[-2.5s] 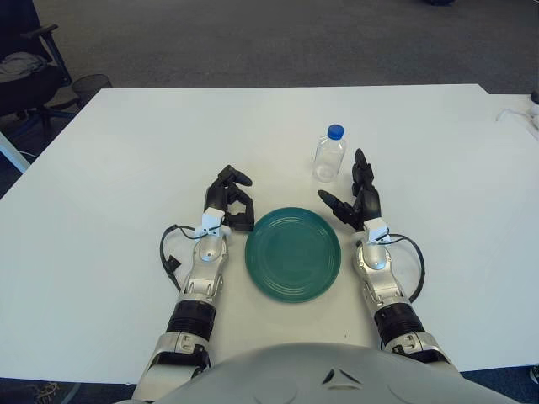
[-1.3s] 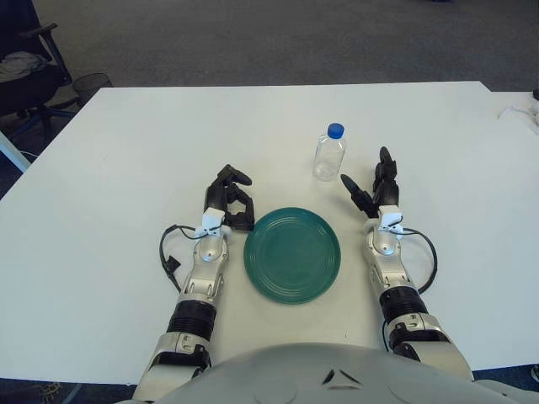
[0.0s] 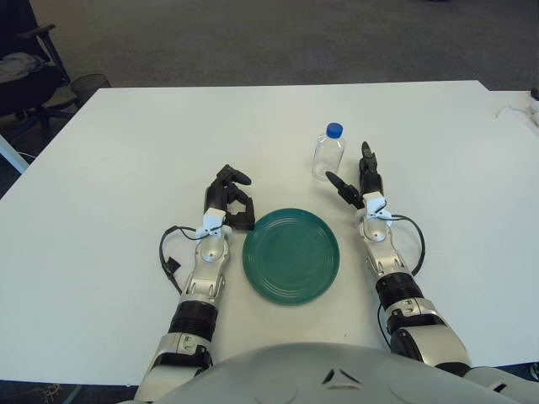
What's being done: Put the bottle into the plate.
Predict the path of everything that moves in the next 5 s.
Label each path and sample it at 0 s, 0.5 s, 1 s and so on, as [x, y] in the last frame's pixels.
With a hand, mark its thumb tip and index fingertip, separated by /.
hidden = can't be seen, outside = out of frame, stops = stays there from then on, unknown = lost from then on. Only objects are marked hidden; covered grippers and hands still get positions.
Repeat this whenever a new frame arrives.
clear plastic bottle with blue cap: [329, 154] [329, 154] [328, 153] [326, 152] [324, 151] [319, 150] [318, 151] [307, 157] [308, 157] [315, 145] [315, 132]
right robot hand: [327, 173]/[365, 142] [320, 169]/[352, 138] [315, 164]/[346, 135] [312, 159]/[342, 133] [308, 155]/[338, 131] [305, 155]/[332, 133] [304, 155]/[331, 135] [296, 159]/[321, 140] [298, 159]/[323, 140] [305, 149]/[328, 125] [303, 141]/[319, 108]

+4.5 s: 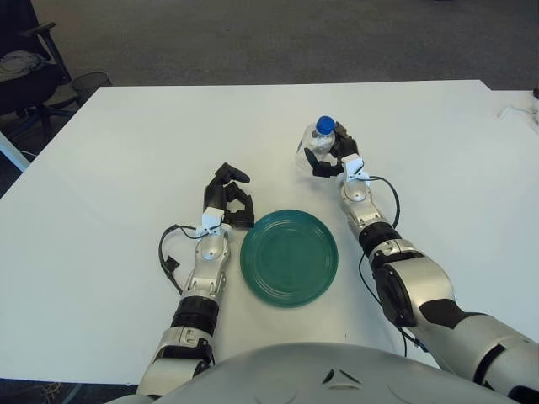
clear plastic bottle with blue cap: [315, 145] [315, 132] [307, 152] [300, 197] [300, 219] [299, 227] [297, 226] [297, 231] [296, 236] [295, 240] [295, 244]
right robot hand: [305, 149]/[328, 125] [303, 141]/[319, 108] [296, 171]/[297, 128] [297, 223]/[279, 176] [308, 244]/[276, 199] [313, 248]/[278, 210] [312, 245]/[279, 209] [312, 244]/[278, 213] [314, 248]/[280, 216] [312, 255]/[279, 220] [310, 259]/[278, 223]

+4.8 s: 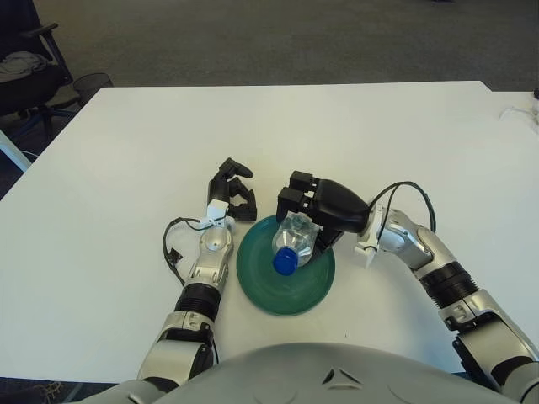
clear plastic bottle with blue cap: [295, 242] [295, 247] [285, 252] [276, 257] [267, 256] [266, 255] [274, 257] stops
right robot hand: [311, 257]/[278, 221] [310, 262]/[278, 226] [310, 263]/[271, 220] [311, 264]/[264, 215] [312, 266]/[259, 211] [314, 258]/[261, 197] [314, 231]/[271, 154] [339, 151]/[343, 98] [340, 152]/[343, 101] [341, 153]/[344, 104] [345, 157]/[348, 112]

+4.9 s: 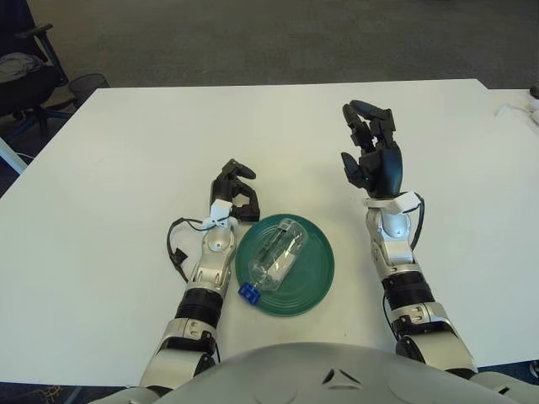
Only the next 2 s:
right robot hand: [342, 153]/[344, 106] [356, 173]/[363, 138] [364, 189]/[376, 163] [356, 189]/[367, 164] [354, 191]/[365, 164]

